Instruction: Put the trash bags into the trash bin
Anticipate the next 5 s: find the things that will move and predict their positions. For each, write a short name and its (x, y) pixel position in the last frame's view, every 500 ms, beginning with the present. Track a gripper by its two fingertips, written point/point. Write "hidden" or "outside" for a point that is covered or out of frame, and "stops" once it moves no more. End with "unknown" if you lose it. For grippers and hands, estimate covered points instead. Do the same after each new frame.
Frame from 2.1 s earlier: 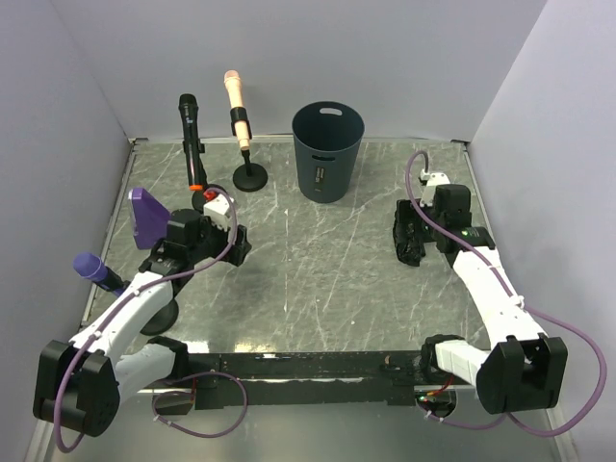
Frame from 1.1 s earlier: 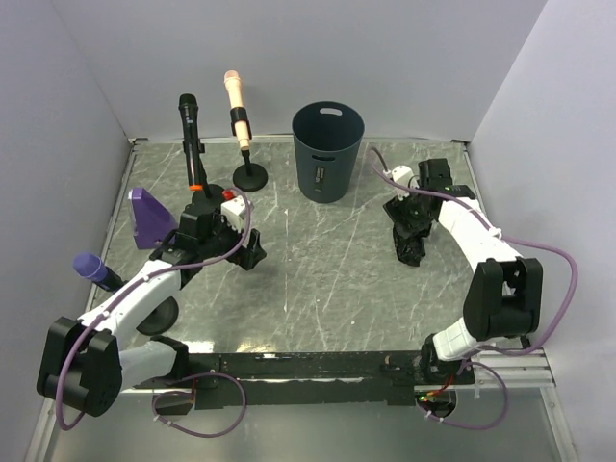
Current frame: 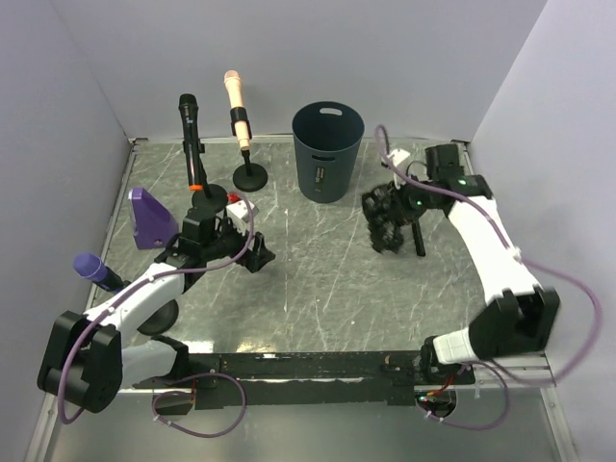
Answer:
crumpled black trash bag: (384, 218) (361, 236) (358, 247) (357, 247) (357, 223) (374, 96) (368, 106) (363, 195) (353, 260) (347, 234) (350, 222)
robot's left gripper: (255, 236)/(275, 255) (292, 220)/(307, 243) (285, 221)/(300, 247) (277, 225)/(293, 251) (271, 224)/(288, 251) (267, 222)/(284, 249) (265, 222)/(284, 247) (266, 220)/(285, 245) (273, 220)/(291, 245) (305, 218)/(317, 246) (332, 239)/(333, 243)
robot's right gripper: (389, 215)/(389, 215) (366, 230)/(373, 226) (383, 240)/(394, 225) (384, 257)/(388, 241) (368, 198)/(368, 198) (374, 241)/(374, 241) (400, 111)/(400, 111) (386, 263)/(386, 263) (383, 238)/(383, 238) (357, 201)/(357, 201) (381, 190)/(381, 190)

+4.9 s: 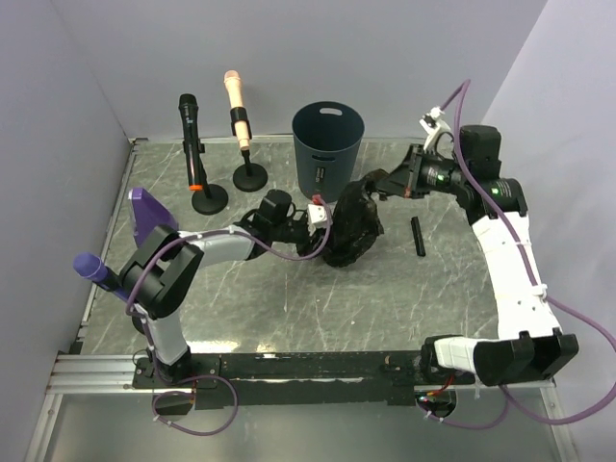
crumpled black trash bag: (351, 223) (341, 218) (329, 237) (335, 255) (337, 257) (336, 257) (332, 252) (323, 238) (330, 216) (329, 223) (336, 239)
robot's left gripper: (330, 239)/(333, 250) (305, 194)/(304, 200) (281, 184)/(295, 197) (264, 196)/(281, 207) (262, 193)/(279, 203) (261, 196)/(278, 206) (261, 195)/(278, 205) (264, 198)/(279, 211) (271, 211)/(285, 238) (294, 201)/(305, 219) (307, 201)/(307, 201)
robot's right gripper: (377, 185)/(377, 185) (398, 218)/(398, 218) (383, 255)/(390, 252) (400, 277)/(404, 257) (387, 305)/(378, 283) (377, 290)/(369, 273) (373, 276)/(371, 271) (345, 232)/(345, 232) (340, 194)/(340, 194) (352, 204)/(352, 204) (373, 225)/(382, 217)

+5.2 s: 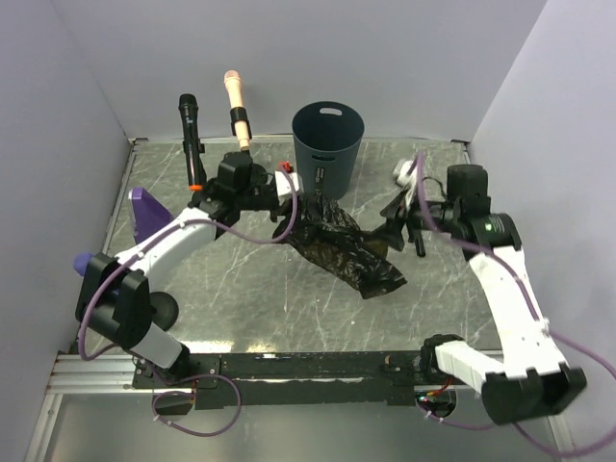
crumpled black trash bag: (339, 245) (311, 258) (317, 247) (327, 242) (327, 241) (326, 228) (324, 222) (324, 222) (326, 216) (353, 186) (382, 103)
robot's left gripper: (310, 204)/(310, 204) (306, 215)/(306, 215) (303, 202)/(303, 202) (302, 204)/(302, 204) (269, 178)/(287, 191) (256, 223)/(272, 231) (292, 240)/(306, 236) (310, 228)/(310, 228) (276, 210)/(276, 210) (316, 144)/(316, 144) (327, 23)/(327, 23)
robot's right gripper: (368, 235)/(379, 213) (353, 254)/(357, 229) (342, 245)/(346, 221) (330, 232)/(333, 220) (333, 211)/(333, 211) (339, 186)/(339, 186) (329, 187)/(329, 187) (329, 189)/(329, 189) (380, 206)/(380, 206) (403, 158)/(403, 158) (463, 27)/(463, 27)

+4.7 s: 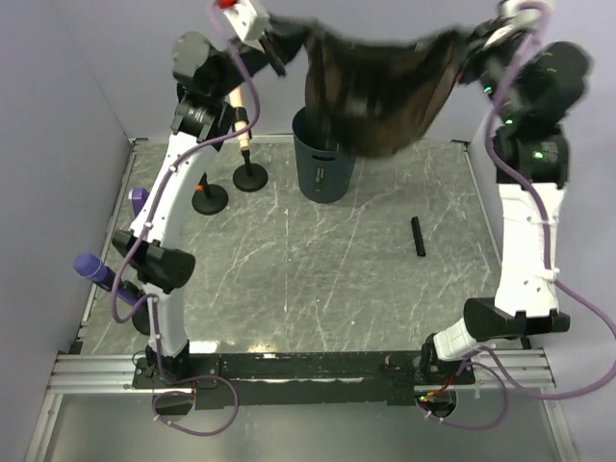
crumpled black trash bag: (375, 90) (387, 113) (365, 182) (374, 104) (356, 56) (348, 147) (346, 226) (327, 234) (301, 246) (295, 243) (295, 241)
robot's left gripper: (319, 23)/(319, 23) (323, 176)/(323, 176) (296, 193)/(296, 193) (280, 40)/(280, 40) (295, 11)/(295, 11) (292, 185)/(292, 185) (295, 149)/(295, 149) (289, 169)/(289, 169) (292, 171)/(292, 171) (290, 169)/(290, 169) (275, 141)/(295, 169)
robot's right gripper: (454, 25)/(454, 25) (395, 185)/(395, 185) (391, 207)/(391, 207) (432, 45)/(432, 45) (440, 7)/(440, 7) (371, 201)/(371, 201) (379, 154)/(379, 154) (359, 214)/(377, 190) (334, 232)/(341, 201) (320, 241)/(324, 214) (312, 225)/(312, 225)

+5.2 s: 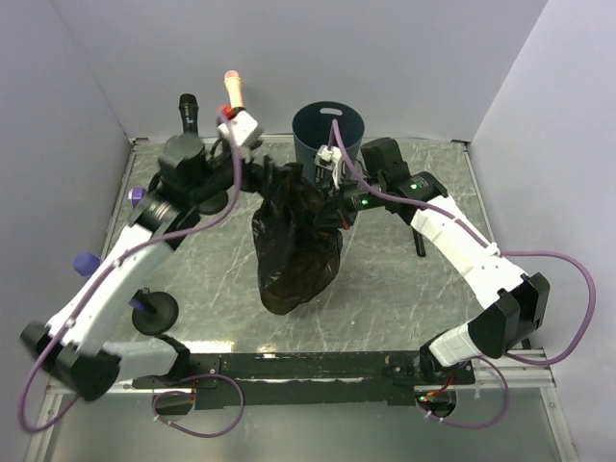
crumpled black trash bag: (295, 241) (295, 240) (302, 235) (311, 231) (316, 231) (323, 233) (336, 242) (338, 251) (344, 252) (346, 251) (354, 258)
robot's left gripper: (262, 143)/(291, 169) (256, 214)/(275, 242) (287, 233)/(298, 262) (297, 232)/(314, 260) (308, 242)/(326, 269) (315, 250)/(322, 258) (304, 233)/(304, 233) (306, 229)/(317, 249) (320, 240)/(332, 267) (344, 278)/(353, 306) (350, 277)/(361, 299)
robot's right gripper: (313, 224)/(313, 224) (304, 206)/(304, 206) (308, 201)/(308, 201) (314, 196)/(314, 196) (321, 191)/(321, 191) (331, 195)/(331, 195) (355, 215)/(355, 215) (362, 219)/(362, 219) (369, 215)/(369, 215) (369, 216)/(369, 216) (384, 224)/(384, 224)

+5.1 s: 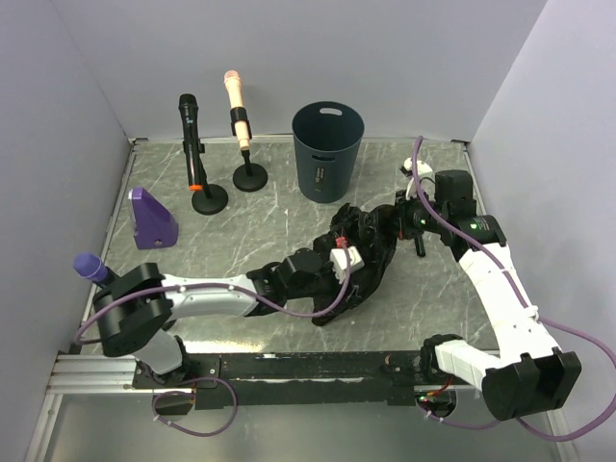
crumpled black trash bag: (355, 260) (355, 261) (352, 262) (354, 264) (354, 264) (349, 257) (343, 192) (347, 163) (346, 233) (337, 197) (339, 91)
robot's left gripper: (353, 278)/(364, 299) (359, 289)/(359, 289) (327, 279)/(327, 281) (348, 290)/(353, 309) (359, 297)/(360, 298) (332, 261)/(332, 261) (300, 161)/(300, 161) (255, 17)/(255, 17) (292, 265)/(292, 265) (297, 118)/(297, 118) outside
robot's right gripper: (384, 225)/(384, 225) (384, 228)/(384, 228) (385, 235)/(385, 235) (383, 237)/(383, 237) (382, 237)/(382, 237) (383, 241)/(383, 241) (388, 152)/(388, 152) (434, 50)/(434, 50) (375, 271)/(375, 271) (390, 98)/(390, 98) (502, 14)/(502, 14)

